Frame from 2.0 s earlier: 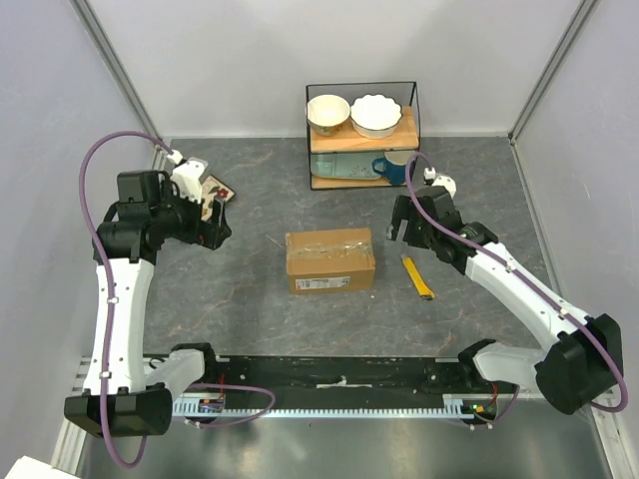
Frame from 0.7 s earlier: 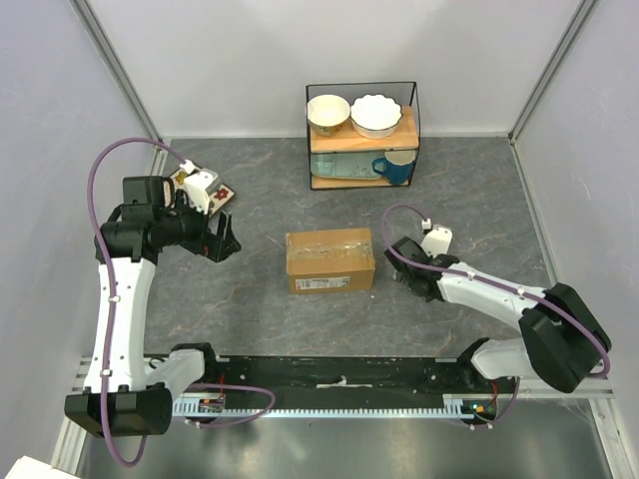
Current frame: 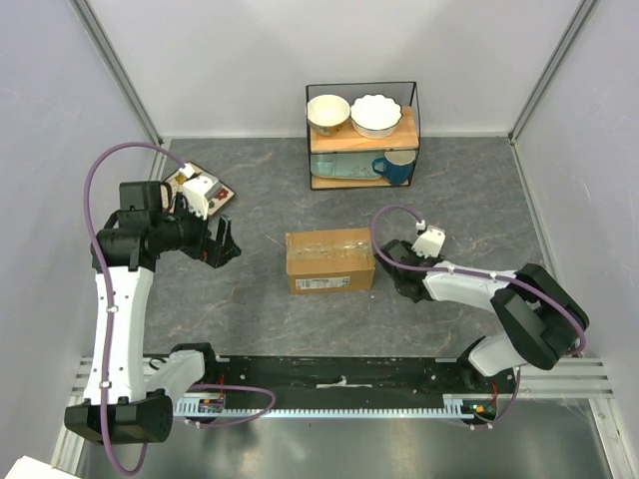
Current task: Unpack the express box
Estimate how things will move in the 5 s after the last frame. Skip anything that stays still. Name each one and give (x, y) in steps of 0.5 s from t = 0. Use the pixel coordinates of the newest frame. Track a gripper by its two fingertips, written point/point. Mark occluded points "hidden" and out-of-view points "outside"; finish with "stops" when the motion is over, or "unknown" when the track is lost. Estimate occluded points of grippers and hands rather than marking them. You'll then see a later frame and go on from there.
yellow utility knife: hidden hidden hidden hidden (355, 234) (318, 266) (305, 266) (292, 261) (286, 257) (284, 260) (287, 267)
robot's left gripper: (212, 234)/(239, 250) (212, 234)/(240, 250) (212, 233)/(240, 250) (215, 234)/(241, 252) (229, 231)/(249, 267) (249, 252)/(257, 297) (254, 236)/(260, 277) (269, 226)/(269, 263) (273, 239)/(271, 257) (272, 254)/(272, 258) (274, 266)/(274, 266)
robot's right gripper: (404, 269)/(424, 277) (405, 272)/(415, 276) (401, 277)/(412, 281) (408, 268)/(414, 270) (347, 237)/(353, 236) (317, 273)/(321, 271) (304, 270)/(308, 268) (288, 260)/(292, 259) (287, 260)/(290, 259) (284, 260)/(288, 260) (284, 246)/(303, 235)

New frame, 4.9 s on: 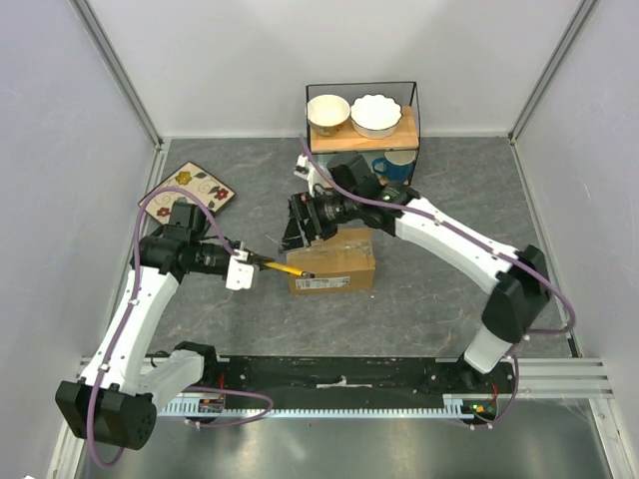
yellow utility knife: (286, 268) (296, 253) (298, 245) (297, 242) (296, 239) (296, 238) (297, 237) (304, 237) hidden hidden hidden
robot's left gripper: (273, 265)/(273, 265) (286, 263)/(286, 263) (288, 260)/(288, 260) (287, 257)/(287, 257) (286, 257)/(286, 257) (286, 258)/(286, 258) (286, 257)/(285, 260) (286, 249)/(284, 277) (281, 261)/(288, 293) (277, 255)/(288, 286) (275, 250)/(290, 278)
robot's right gripper: (280, 249)/(299, 240) (318, 246)/(333, 218) (304, 263)/(312, 232) (282, 261)/(289, 238) (278, 257)/(283, 246) (280, 248)/(287, 236) (282, 247)/(283, 244) (303, 231)/(305, 228) (344, 205)/(347, 204) (362, 207)/(365, 206) (364, 213)/(367, 212)

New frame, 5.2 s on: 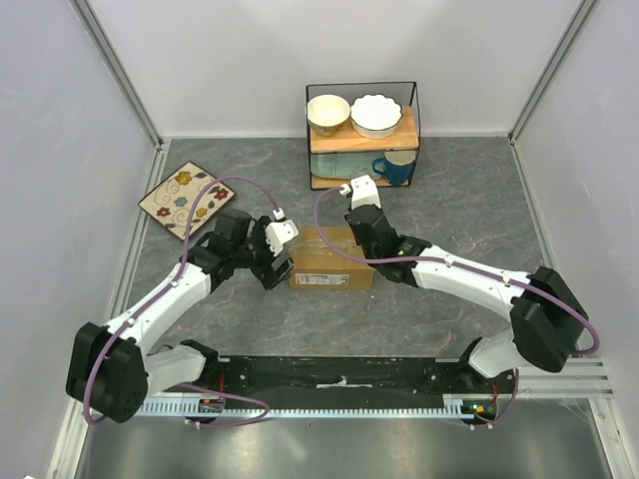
taped cardboard box: (330, 258) (329, 270) (326, 280) stops
robot's left gripper: (274, 247)/(290, 275) (272, 249)/(289, 275) (267, 238)/(286, 262) (266, 235)/(285, 259) (279, 232)/(296, 251) (279, 237)/(293, 251) stops
robot's right gripper: (363, 218)/(367, 217) (355, 238)/(358, 237) (346, 265)/(350, 264) (354, 237)/(358, 235) (334, 234)/(337, 233) (319, 235)/(322, 233) (314, 233)/(317, 231) (311, 237)/(314, 235) stops

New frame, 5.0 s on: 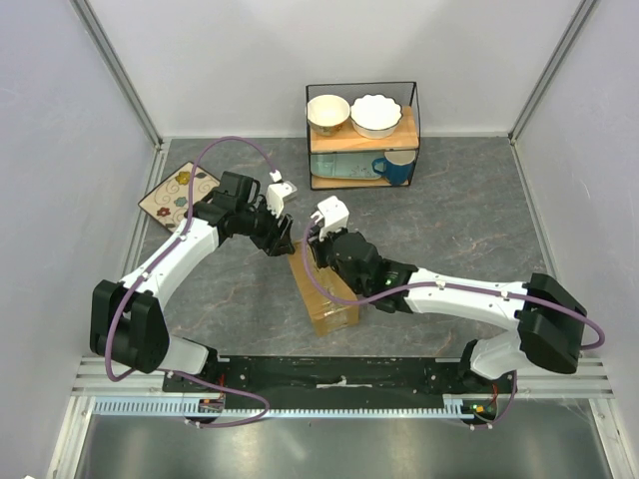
taped cardboard box: (323, 283) (326, 281) (329, 279) (329, 279) (329, 279) (329, 279) (328, 276) (326, 270) (327, 271) (330, 277) (330, 278)
robot's left gripper: (283, 239)/(294, 251) (284, 239)/(295, 250) (284, 239)/(295, 250) (284, 239)/(295, 250) (284, 239)/(295, 251) (285, 239)/(295, 251) (285, 239)/(295, 251) (284, 240)/(294, 250) (291, 242)/(294, 245) (295, 241)/(297, 244) (297, 242)/(300, 245)

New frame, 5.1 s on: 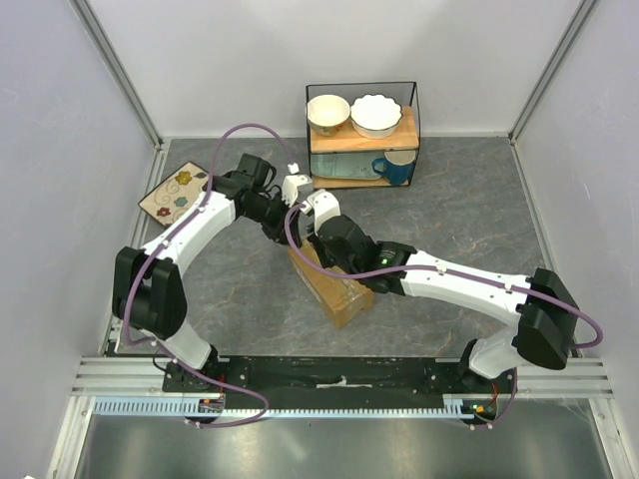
taped cardboard box: (330, 278) (331, 279) (331, 281) (329, 281) (324, 276) (318, 271) (314, 263) (304, 243) (311, 246) (319, 253) (326, 261)
yellow utility knife: hidden hidden hidden hidden hidden hidden hidden (340, 283) (355, 255) (366, 236) hidden
robot's left gripper: (298, 241)/(302, 245) (303, 242)/(303, 242) (304, 243)/(304, 243) (303, 241)/(303, 241) (300, 236)/(300, 236) (294, 229)/(294, 229) (291, 226)/(291, 226) (269, 203)/(269, 203) (274, 212)/(274, 212) (290, 231)/(290, 231) (285, 229)/(289, 240)
robot's right gripper: (315, 244)/(318, 242) (316, 246)/(318, 244) (321, 252)/(323, 250) (325, 262)/(328, 260) (326, 269)/(329, 267) (329, 277)/(332, 275) (331, 281)/(334, 279) (342, 304)/(345, 302) (353, 297)/(356, 295) (376, 237)/(379, 237) (363, 254)/(366, 253)

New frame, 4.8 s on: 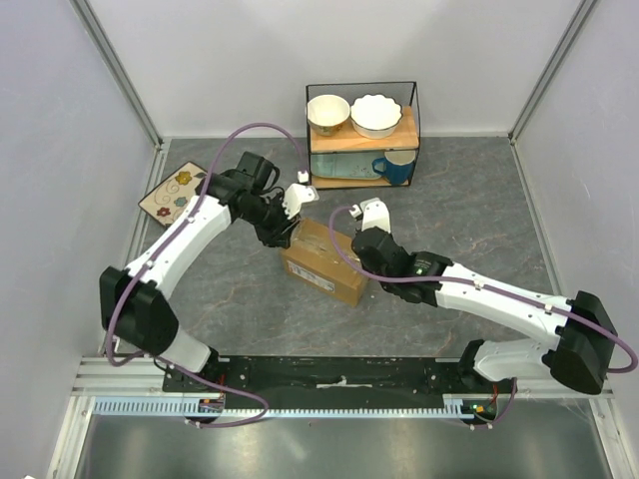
taped cardboard box: (326, 261) (326, 262) (328, 263) (326, 268) (325, 279) (329, 292) stops
yellow utility knife: hidden hidden hidden hidden (358, 269) (357, 258) (336, 258) (320, 262) (319, 261) (325, 258) (324, 221)
robot's left gripper: (287, 239)/(289, 246) (291, 238)/(295, 248) (287, 242)/(290, 249) (287, 241)/(290, 248) (292, 247)/(295, 253) (286, 249)/(290, 261) (293, 219)/(295, 256) (306, 247)/(300, 281) (309, 256)/(306, 268) (307, 269)/(307, 270) (309, 246)/(309, 246)
robot's right gripper: (367, 250)/(370, 249) (375, 248)/(379, 247) (373, 245)/(376, 245) (365, 269)/(368, 268) (358, 280)/(361, 279) (366, 252)/(370, 251) (337, 265)/(339, 262) (323, 271)/(325, 268) (318, 267)/(320, 264) (319, 267)/(332, 243) (332, 246)/(353, 214)

